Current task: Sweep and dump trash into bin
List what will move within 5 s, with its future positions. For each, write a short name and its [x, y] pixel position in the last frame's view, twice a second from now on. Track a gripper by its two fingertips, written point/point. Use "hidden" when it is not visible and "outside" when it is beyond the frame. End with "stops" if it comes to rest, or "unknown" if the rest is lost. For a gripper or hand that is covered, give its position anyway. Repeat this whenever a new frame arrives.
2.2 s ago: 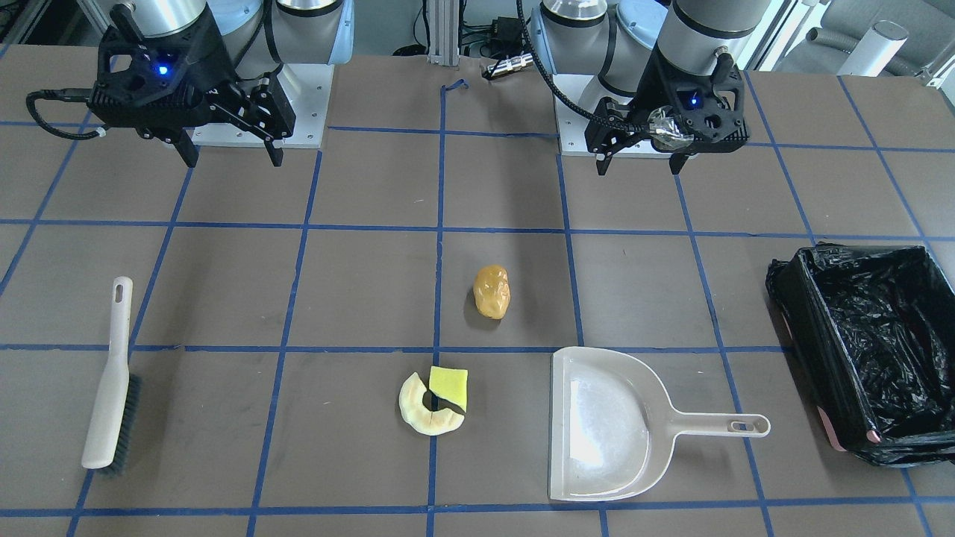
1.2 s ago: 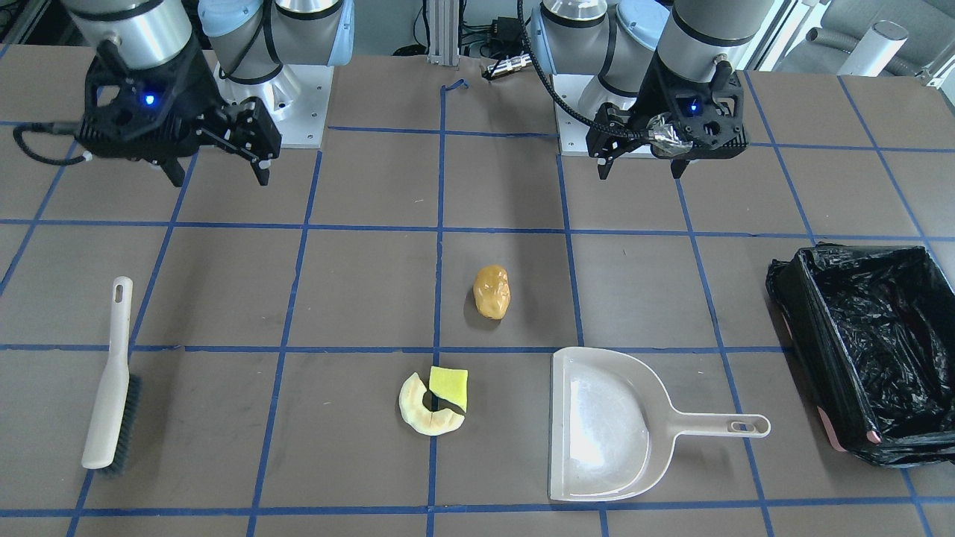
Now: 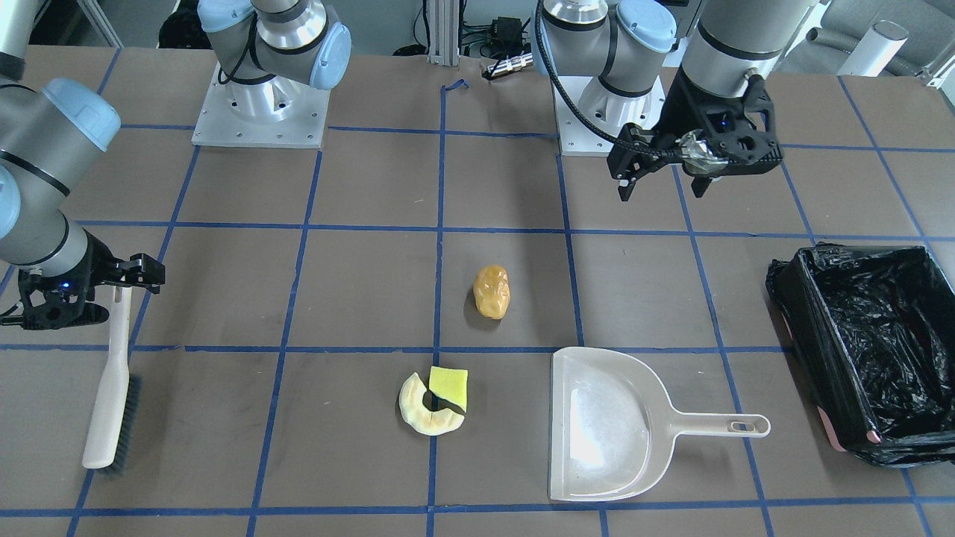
white hand brush: [112, 388] [112, 388] [111, 388] [109, 387] [104, 385] [206, 371] [325, 355] [419, 357] [478, 385] [522, 401] [549, 404]
yellow sponge piece: [448, 389] [448, 389] [448, 389] [448, 389] [448, 389] [448, 389] [448, 389] [467, 391] [514, 394] [552, 398] [580, 403]
pale curved peel slice: [425, 410] [425, 410] [425, 410] [425, 410] [425, 410] [426, 410] [428, 410] [454, 421] [519, 447] [569, 457] [602, 448]
robot's left gripper: [715, 204]/[650, 212] [740, 225]/[696, 257] [723, 252]/[706, 300] [719, 297]/[717, 349] [714, 338]/[717, 392] [714, 376]/[720, 432] [704, 396]/[709, 451] [701, 405]/[704, 449] [705, 418]/[706, 438] [716, 421]/[717, 441] [712, 423]/[713, 443]
robot's right gripper: [157, 292]/[100, 297] [151, 300]/[100, 305] [144, 307]/[107, 309] [134, 310]/[117, 311] [148, 295]/[130, 296] [269, 281]/[252, 280] [378, 265]/[362, 262] [441, 281]/[426, 279] [493, 304]/[478, 304] [526, 310]/[510, 310] [551, 311]/[535, 312]

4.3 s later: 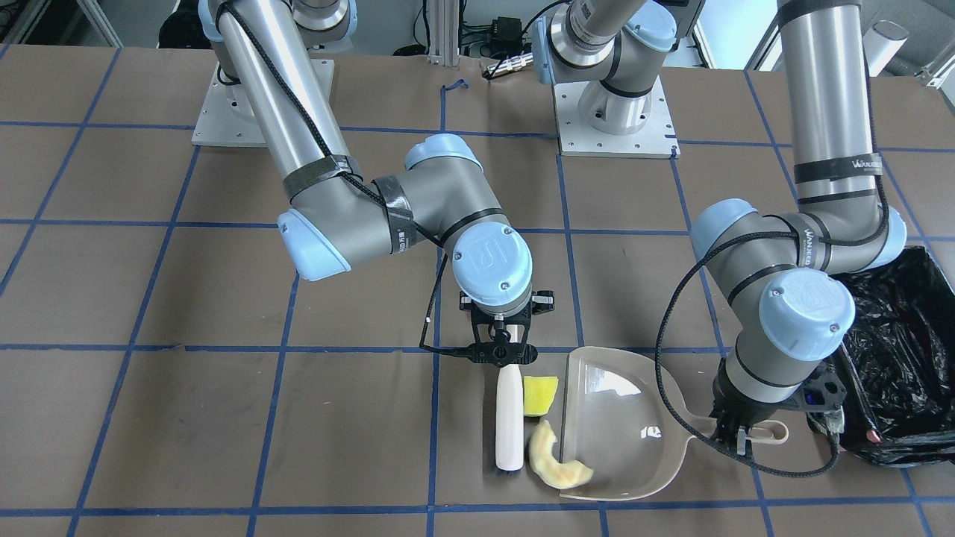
white hand brush: [509, 400] [536, 402] [563, 405] [545, 401] [485, 353] [412, 286] [404, 259] [416, 244] [431, 238] [457, 255] [473, 266]
beige plastic dustpan: [637, 424] [632, 423] [628, 422] [626, 422] [627, 408] [629, 388] [619, 364] [606, 339] [597, 325] [596, 334] [595, 340]
yellow sponge piece: [539, 395] [567, 401] [594, 406] [593, 410] [593, 399] [595, 381] [586, 359] [573, 336] [564, 322] [563, 333] [562, 340]
pale curved peel slice: [554, 461] [586, 452] [619, 443] [624, 443] [625, 428] [628, 407] [618, 384] [606, 359] [597, 344] [598, 352] [598, 357]
robot's left gripper: [714, 420]/[716, 440] [714, 422]/[715, 442] [710, 423]/[711, 443] [706, 424]/[707, 444] [708, 421]/[709, 441] [711, 389]/[712, 408] [691, 348]/[692, 366] [671, 318]/[673, 335] stops
robot's right gripper: [517, 309]/[501, 309] [533, 309]/[518, 309] [568, 315]/[552, 315] [567, 314]/[550, 314] [490, 279]/[472, 278] [425, 205]/[410, 202] [425, 167]/[411, 163] [449, 160]/[436, 156] [466, 176]/[453, 172] [496, 195]/[483, 191] [504, 200]/[490, 196]

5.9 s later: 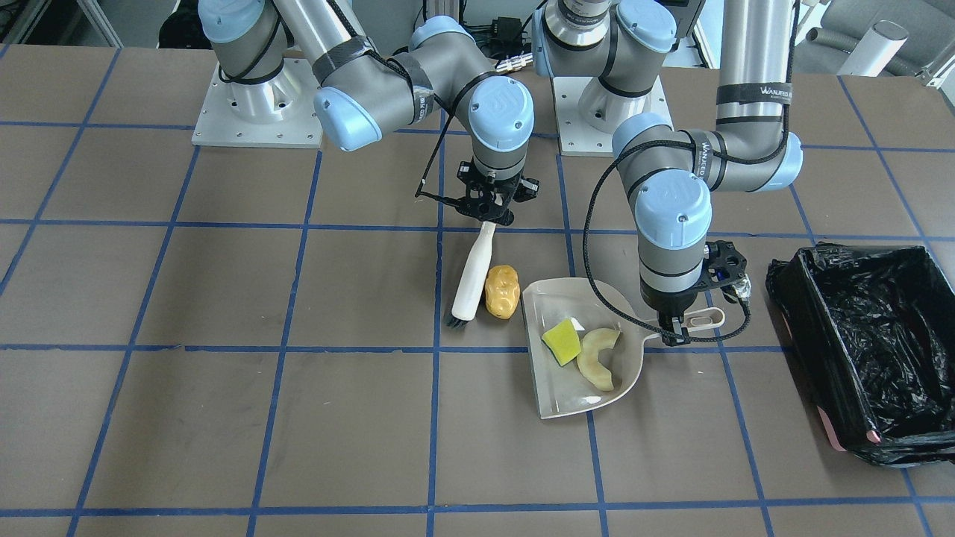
white hand brush: [475, 267] [477, 272] [499, 289] [523, 306] [522, 314] [511, 316] [492, 319] [463, 322] [441, 322] [435, 317] [429, 313]
golden-brown potato: [501, 292] [504, 294] [527, 312] [552, 331] [553, 337] [543, 337] [526, 335] [502, 332] [486, 329] stops
robot's left gripper: [664, 321]/[669, 338] [651, 313]/[655, 330] [645, 307]/[650, 324] [648, 314]/[653, 330] [650, 320]/[655, 337] [648, 321]/[653, 338] [642, 323]/[647, 340] [643, 324]/[648, 341] [646, 324]/[650, 341] [660, 317]/[662, 335] [665, 316]/[668, 333]
robot's right gripper: [504, 199]/[491, 195] [510, 211]/[497, 208] [532, 229]/[519, 225] [550, 241]/[536, 238] [526, 244]/[512, 244] [506, 244]/[492, 245] [487, 241]/[473, 242] [451, 238]/[436, 238] [436, 238]/[421, 238] [421, 234]/[406, 233] [446, 232]/[432, 229]

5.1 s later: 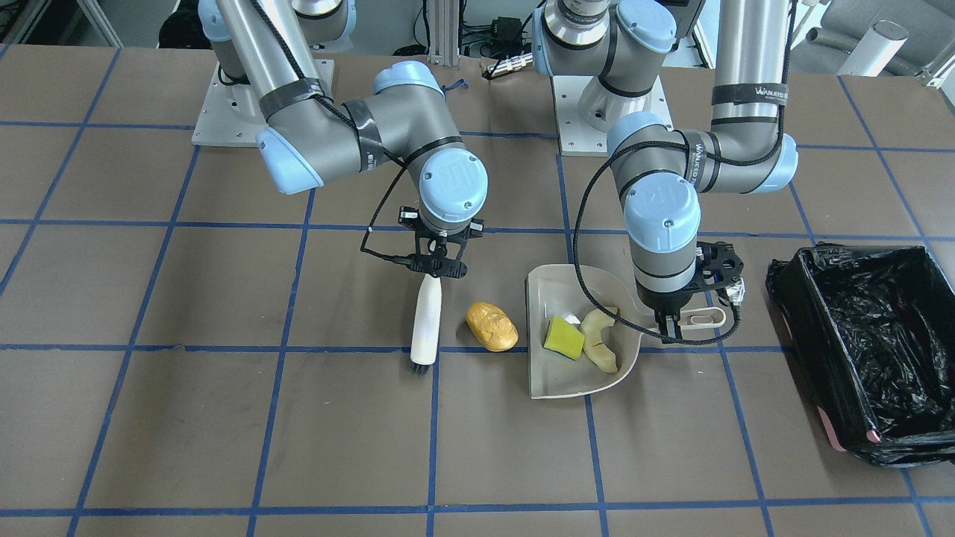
white hand brush: [428, 312] [492, 319] [521, 324] [485, 326] [448, 328] [314, 352] [234, 367] [175, 379] [115, 391] stops
beige plastic dustpan: [592, 328] [592, 331] [590, 333] [589, 333] [587, 334] [573, 334] [635, 319] [720, 299] [804, 279] [885, 267] [922, 274]
golden-brown potato: [491, 327] [534, 329] [562, 332] [560, 333] [558, 334] [545, 334] [608, 318] [693, 296] [778, 275] [867, 261] [913, 268]
yellow sponge piece: [564, 337] [589, 343] [605, 346] [603, 343] [602, 340] [588, 342] [653, 329] [741, 310] [829, 291] [914, 277] hidden
pale curved peel slice: [600, 339] [601, 341] [601, 344] [601, 346] [600, 347] [587, 349] [648, 338] [731, 325] [815, 311] [903, 301] hidden
robot's left gripper: [665, 316]/[668, 333] [664, 317]/[667, 334] [663, 318]/[667, 335] [662, 318]/[666, 335] [661, 318]/[665, 336] [647, 325]/[650, 342] [676, 322]/[681, 341] [772, 314]/[779, 335] [894, 290]/[901, 309] outside outside
robot's right gripper: [455, 233]/[441, 230] [506, 242]/[492, 240] [551, 244]/[536, 244] [534, 245]/[520, 245] [465, 239]/[450, 237] [347, 249]/[330, 247] [214, 276]/[195, 276] [122, 304]/[104, 305] [126, 313]/[109, 313] [134, 311]/[117, 312] [147, 311]/[105, 312]

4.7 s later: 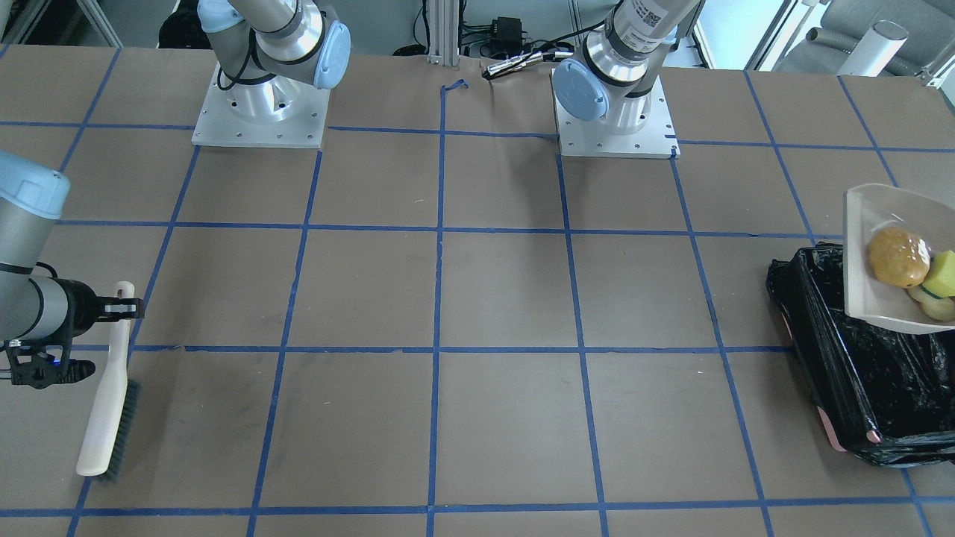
beige plastic dustpan: [913, 264] [926, 279] [940, 294] [946, 309] [946, 325] [942, 326] [936, 317] [870, 330] [801, 345] [737, 362] [690, 389]
golden-brown potato: [898, 257] [921, 273] [943, 290] [919, 298] [852, 298] [829, 301] [835, 306] stops
yellow sponge piece: [943, 273] hidden hidden hidden [840, 331] hidden hidden hidden hidden hidden hidden
pale curved peel slice: [934, 298] hidden hidden hidden [862, 346] [867, 358] [874, 379] stops
robot's left gripper: outside outside outside outside outside outside outside outside [950, 332]/[954, 354] [835, 357]/[840, 379] [763, 388]/[767, 409]
robot's right gripper: [139, 311]/[115, 312] [147, 311]/[99, 312] [127, 302]/[61, 302] [125, 261]/[50, 262] [173, 205]/[94, 203] [222, 151]/[141, 149] [242, 98]/[163, 98] [245, 96]/[166, 96] [196, 156]/[108, 152] [189, 223]/[98, 218] [238, 210]/[153, 206]

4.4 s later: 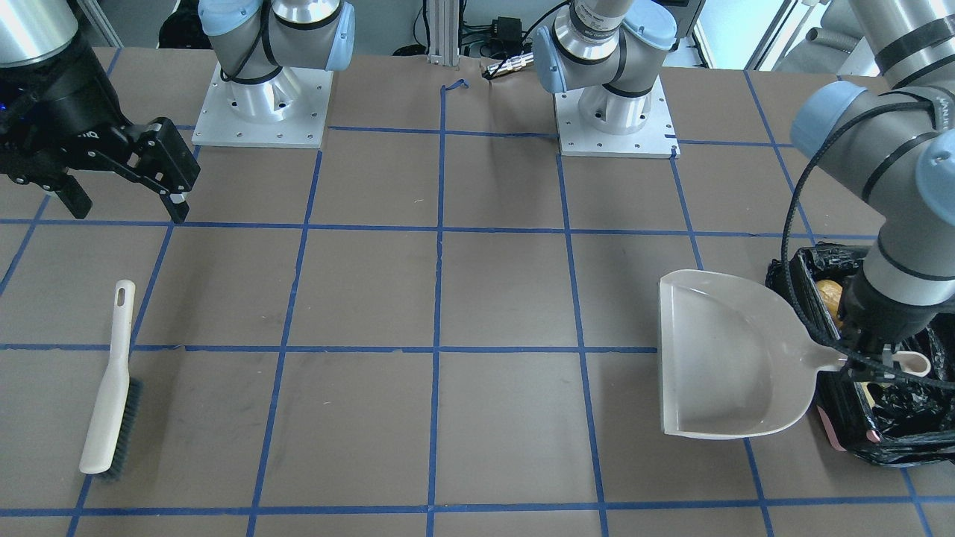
beige plastic dustpan: [746, 357] [700, 384] [653, 411] [628, 430] [626, 436] [629, 432] stops
robot's left gripper: [853, 351]/[859, 372] [774, 382]/[778, 403] [731, 405]/[735, 426] [707, 417]/[712, 437] [706, 425]/[711, 446] [705, 424]/[709, 445] [713, 417]/[717, 439] [707, 409]/[712, 440] [716, 394]/[720, 443] [732, 374]/[713, 426] [725, 325]/[674, 355]
robot's right gripper: [183, 216]/[92, 211] [232, 213]/[146, 209] [249, 202]/[167, 199] [262, 198]/[182, 197] [266, 187]/[188, 186] stops

